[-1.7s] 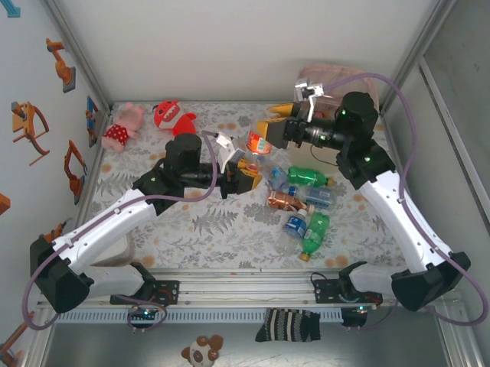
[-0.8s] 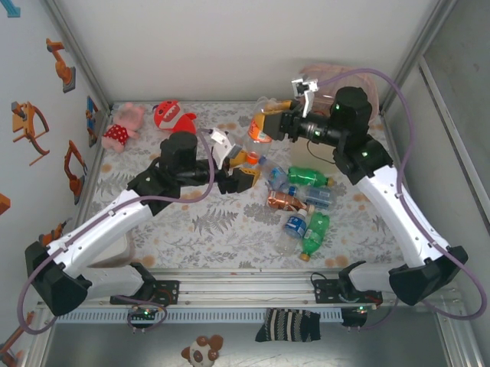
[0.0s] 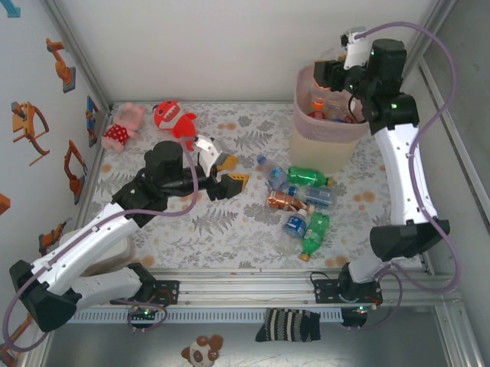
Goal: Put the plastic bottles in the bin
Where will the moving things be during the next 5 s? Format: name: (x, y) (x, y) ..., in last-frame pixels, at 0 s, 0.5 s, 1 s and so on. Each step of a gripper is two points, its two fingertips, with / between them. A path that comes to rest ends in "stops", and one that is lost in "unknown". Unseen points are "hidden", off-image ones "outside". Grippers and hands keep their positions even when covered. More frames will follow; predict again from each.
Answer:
clear bottle with orange label: (325, 79) (332, 97) (338, 115) (338, 116) (334, 118) stops
robot's left gripper: (238, 161)/(247, 178) (236, 162)/(245, 179) (234, 163)/(244, 180) (233, 163)/(243, 180) (232, 162)/(242, 179) (233, 162)/(243, 179) (236, 160)/(247, 175) (249, 171)/(258, 183) (268, 204)/(279, 215) (275, 225)/(289, 234) (279, 232)/(293, 241)
robot's right gripper: (317, 64)/(336, 60) (327, 87)/(344, 84) (329, 105)/(345, 106) (329, 107)/(350, 110) (338, 90)/(360, 93) (344, 89)/(363, 93) (344, 118)/(362, 122) (335, 162)/(352, 167) (337, 176)/(354, 181) (335, 181)/(352, 186) (336, 181)/(353, 186)

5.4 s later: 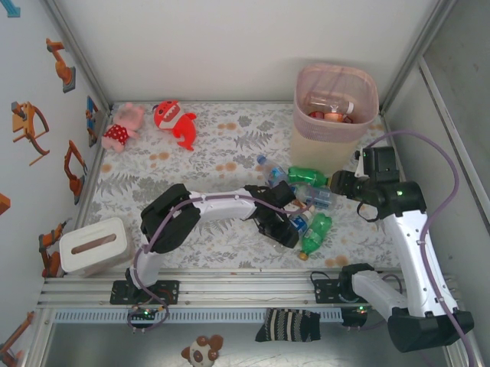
blue-label bottle with white cap: (293, 230) (289, 229) (289, 205) (295, 186) (301, 169) (306, 163) (312, 157) (338, 108) (354, 99) (352, 113) (350, 118)
robot's left gripper: (279, 238)/(293, 246) (276, 237)/(288, 245) (276, 213)/(286, 222) (281, 190)/(288, 201) (295, 179)/(302, 192) (296, 178)/(303, 191) (287, 168)/(297, 185) (266, 168)/(278, 184) (258, 167)/(271, 183) (256, 169)/(270, 185) (253, 168)/(266, 184)
robot's right gripper: (336, 182)/(353, 186) (336, 182)/(353, 186) (329, 172)/(345, 177) (315, 144)/(328, 148) (309, 139)/(319, 142) (311, 139)/(317, 141) (323, 127)/(329, 129) (352, 63)/(361, 65) (359, 72)/(368, 73) (349, 91)/(357, 92) (340, 101)/(357, 103)

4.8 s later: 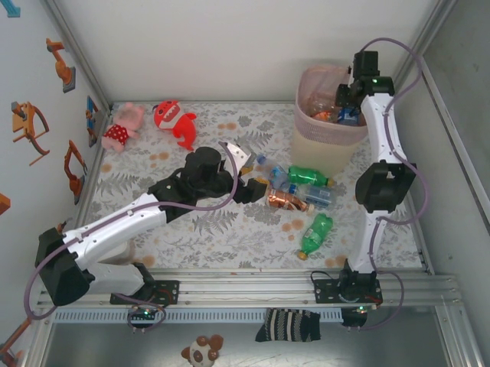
clear bottle with light blue label and cap: (273, 173) (273, 173) (273, 173) (273, 173) (272, 175) (268, 180) (254, 188) (246, 195) (243, 196) (252, 183) (269, 161)
brown coffee bottle: (289, 201) (289, 201) (289, 201) (289, 201) (289, 202) (289, 207) (290, 220) (293, 229) stops
robot's left gripper: (254, 168)/(267, 184) (252, 167)/(266, 183) (253, 170)/(266, 183) (249, 166)/(266, 170) (257, 162)/(278, 157) (253, 177)/(272, 170) (235, 185)/(253, 177) (235, 198)/(256, 192) (236, 199)/(253, 195) (235, 180)/(252, 178) (260, 162)/(271, 167)
robot's right gripper: (341, 100)/(354, 101) (344, 92)/(362, 95) (352, 90)/(370, 94) (357, 107)/(376, 112) (358, 117)/(377, 122) (357, 120)/(376, 125) (356, 121)/(374, 126) (354, 124)/(372, 129) (354, 124)/(372, 129) (349, 120)/(366, 125) (322, 115)/(335, 115)

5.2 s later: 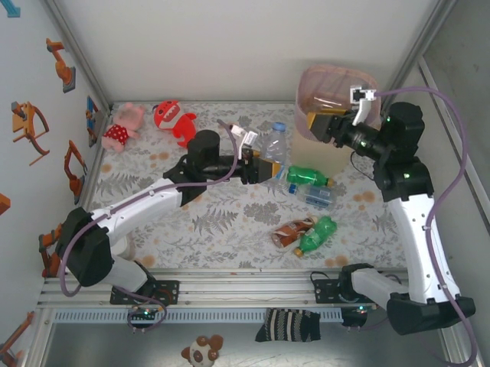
clear bottle with light blue label and cap: (274, 154) (276, 155) (278, 156) (279, 157) (317, 107) (334, 100) (335, 107) (336, 114) stops
robot's left gripper: (274, 162)/(279, 169) (285, 169)/(282, 182) (284, 170)/(280, 185) (276, 161)/(274, 185) (252, 155)/(257, 183) (246, 156)/(253, 183) (241, 157)/(250, 183) (238, 160)/(249, 184) (238, 160)/(249, 183) (250, 168)/(261, 188) (270, 190)/(280, 211)
robot's right gripper: (308, 116)/(319, 113) (287, 129)/(292, 115) (278, 136)/(280, 126) (279, 130)/(282, 122) (324, 68)/(333, 66) (345, 56)/(354, 58) (342, 86)/(351, 88) (335, 95)/(347, 98) (337, 93)/(351, 97) (346, 92)/(361, 96) (357, 107)/(374, 112)

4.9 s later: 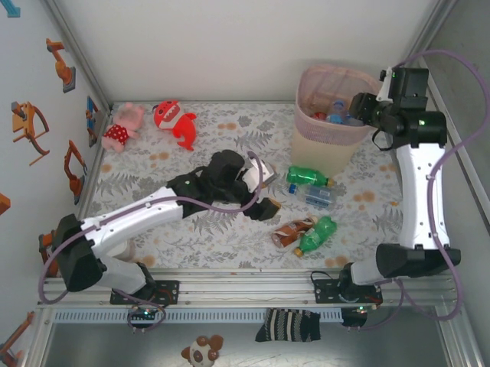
brown coffee bottle: (293, 232) (293, 232) (293, 231) (292, 226) (288, 208) (285, 190) (281, 182) (278, 175) (275, 169) (274, 167) (274, 162)
robot's left gripper: (268, 186)/(278, 207) (281, 213)/(290, 234) (279, 224)/(289, 244) (277, 228)/(285, 244) (270, 224)/(278, 237) (266, 197)/(276, 209) (265, 175)/(274, 188) (271, 175)/(276, 193) (272, 176)/(275, 195) (271, 173)/(274, 192) (268, 166)/(272, 193)
robot's right gripper: (356, 105)/(372, 110) (362, 114)/(379, 120) (360, 117)/(376, 123) (359, 118)/(374, 124) (359, 118)/(374, 123) (350, 111)/(364, 116) (332, 103)/(342, 102) (309, 124)/(313, 105) (291, 148)/(289, 128) (287, 149)/(286, 138) (285, 147)/(285, 136)

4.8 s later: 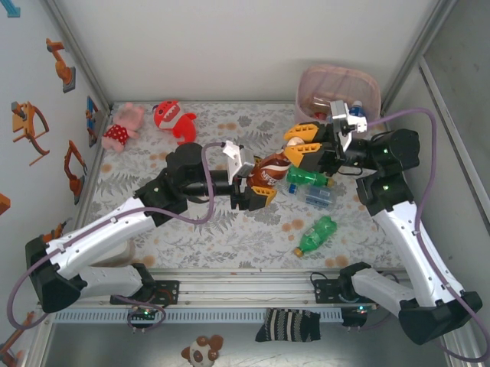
brown coffee bottle: (273, 167) (278, 149) (302, 101) (322, 88) (323, 85) (321, 94) (322, 101) stops
robot's left gripper: (271, 171)/(275, 194) (261, 162)/(269, 190) (258, 164)/(266, 192) (257, 165)/(265, 193) (263, 165)/(272, 192) (262, 164)/(271, 190) (262, 164)/(271, 190) (261, 162)/(272, 186) (263, 169)/(275, 190) (262, 170)/(275, 191) (260, 171)/(272, 192)
robot's right gripper: (286, 149)/(285, 138) (289, 121)/(292, 113) (320, 68)/(329, 69) (356, 58)/(363, 64) (343, 65)/(348, 71) (344, 64)/(351, 73) (356, 65)/(371, 78) (352, 78)/(370, 87) (356, 126)/(375, 136) (341, 185)/(357, 200) (320, 214)/(335, 233)

